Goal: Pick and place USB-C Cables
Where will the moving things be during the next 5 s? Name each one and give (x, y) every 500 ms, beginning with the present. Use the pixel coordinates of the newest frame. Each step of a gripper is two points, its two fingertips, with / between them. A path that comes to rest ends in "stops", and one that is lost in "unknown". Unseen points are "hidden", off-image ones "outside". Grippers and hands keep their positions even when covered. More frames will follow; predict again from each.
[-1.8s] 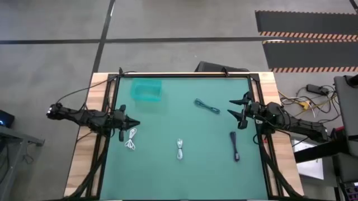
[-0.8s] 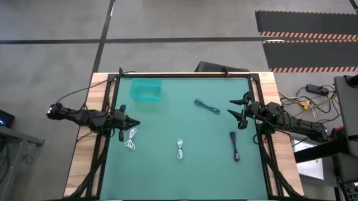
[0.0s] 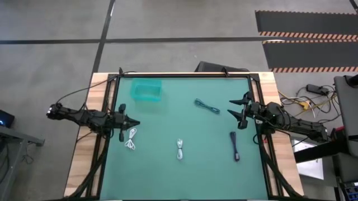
robot's left gripper: (140, 123)/(140, 123) (140, 121)/(140, 121) (140, 117)/(140, 117) (137, 107)/(137, 107) (136, 104)/(136, 105) stops
robot's right gripper: (226, 111)/(228, 103) (227, 110)/(227, 104) (227, 107)/(228, 102) (229, 100)/(231, 96) (226, 99)/(228, 94) (217, 97)/(220, 92) (206, 100)/(210, 94) (204, 106)/(206, 99) (206, 107)/(208, 101) (205, 108)/(207, 102) (206, 107)/(206, 105)

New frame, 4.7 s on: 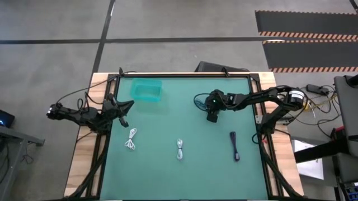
dark green bundled cable: (207, 106) (207, 107) (201, 102) (194, 99) (187, 98) (186, 100) (184, 102) (183, 106) stops
robot's left gripper: (134, 102)/(134, 102) (134, 102)/(134, 102) (133, 100)/(133, 101) (133, 99)/(133, 99) (138, 101)/(138, 101) (144, 102)/(144, 102) (162, 108)/(163, 108) (176, 112)/(176, 112) (179, 107)/(180, 110) (183, 102)/(184, 109) (185, 103)/(186, 107)
robot's right gripper: (206, 108)/(207, 104) (206, 106)/(206, 106) (204, 104)/(204, 104) (193, 99)/(193, 98) (188, 99)/(188, 99) (186, 102)/(186, 101) (184, 103)/(184, 103) (183, 107)/(183, 107) stops

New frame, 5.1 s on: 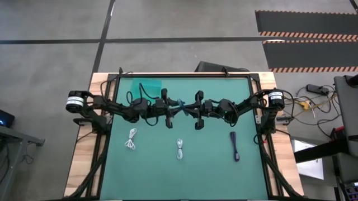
dark green bundled cable: (183, 107) (182, 107) (178, 108) (174, 108) (166, 103) (143, 97) (143, 89) (144, 87) stops
robot's left gripper: (185, 104)/(186, 106) (186, 105)/(186, 106) (186, 106)/(186, 107) (179, 107)/(179, 107) (167, 103)/(167, 103) (154, 100)/(154, 100) (151, 90)/(151, 91) (150, 84)/(149, 84) (152, 85)/(152, 86) stops
robot's right gripper: (183, 107)/(183, 107) (183, 108)/(183, 106) (183, 110)/(183, 103) (186, 111)/(186, 104) (191, 110)/(192, 103) (193, 111)/(193, 103) (196, 108)/(197, 100) stops

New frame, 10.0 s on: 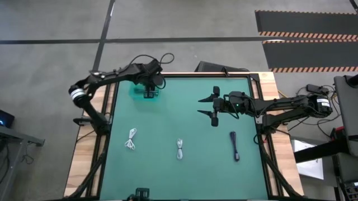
robot's left gripper: (154, 83)/(154, 86) (159, 90)/(160, 94) (161, 112)/(162, 115) (155, 131)/(157, 134) (145, 148)/(147, 150) (141, 155)/(144, 157) (136, 156)/(139, 157) (129, 142)/(132, 144) (127, 138)/(131, 139) (126, 136)/(133, 138) (129, 137)/(136, 139)

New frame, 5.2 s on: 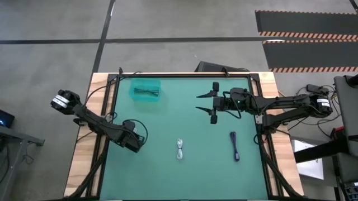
white bundled cable: (131, 138) (131, 138) (133, 138) (150, 127) (157, 123) (161, 113) (163, 104) (165, 101) (164, 94) hidden hidden
robot's left gripper: (129, 137)/(136, 139) (131, 137)/(134, 138) (134, 137)/(134, 137) (150, 126)/(151, 127) (159, 119)/(160, 120) (164, 108)/(164, 109) (166, 99)/(167, 100) (169, 97)/(169, 98) (168, 91)/(168, 92) (161, 82)/(161, 82) (158, 82)/(158, 83)
robot's right gripper: (196, 106)/(196, 98) (196, 106)/(197, 98) (196, 107)/(197, 99) (197, 110)/(197, 102) (197, 111)/(198, 103) (199, 117)/(199, 109) (200, 118)/(199, 109) (204, 112)/(204, 104) (213, 112)/(213, 103) stops

